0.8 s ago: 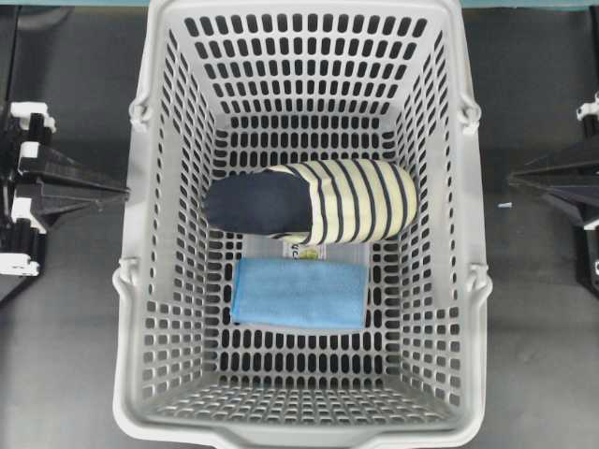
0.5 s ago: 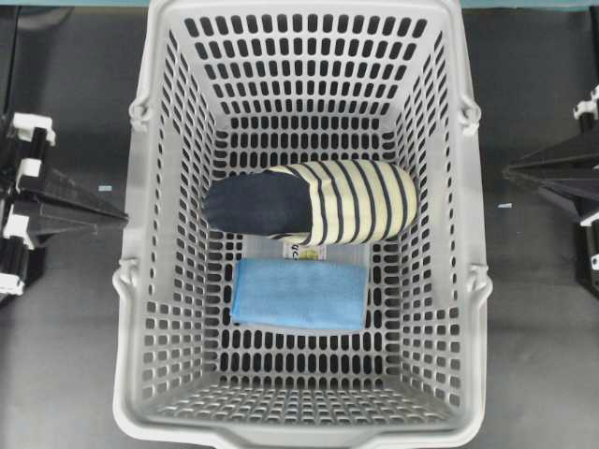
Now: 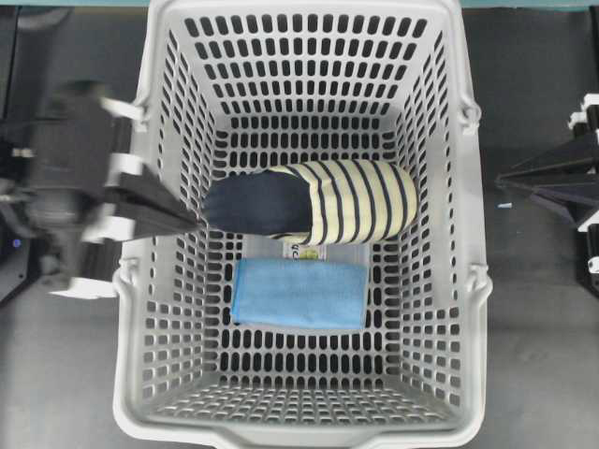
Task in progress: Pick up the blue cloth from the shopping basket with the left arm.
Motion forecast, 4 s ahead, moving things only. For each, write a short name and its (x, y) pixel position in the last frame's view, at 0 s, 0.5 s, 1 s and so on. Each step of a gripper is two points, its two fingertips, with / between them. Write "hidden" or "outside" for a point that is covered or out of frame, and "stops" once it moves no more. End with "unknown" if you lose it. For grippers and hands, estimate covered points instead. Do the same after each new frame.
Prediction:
blue cloth: (299, 294) (299, 294) (299, 294) (298, 293) (291, 292) (284, 271) (277, 251) (286, 246) (286, 247)
robot's left gripper: (222, 219)/(221, 226) (323, 224)/(318, 290) (344, 270)/(335, 341) (333, 272)/(328, 334) (325, 287)/(324, 301) (304, 246)/(302, 265) (311, 238)/(310, 257) (327, 238)/(326, 257) (326, 240)/(325, 259)

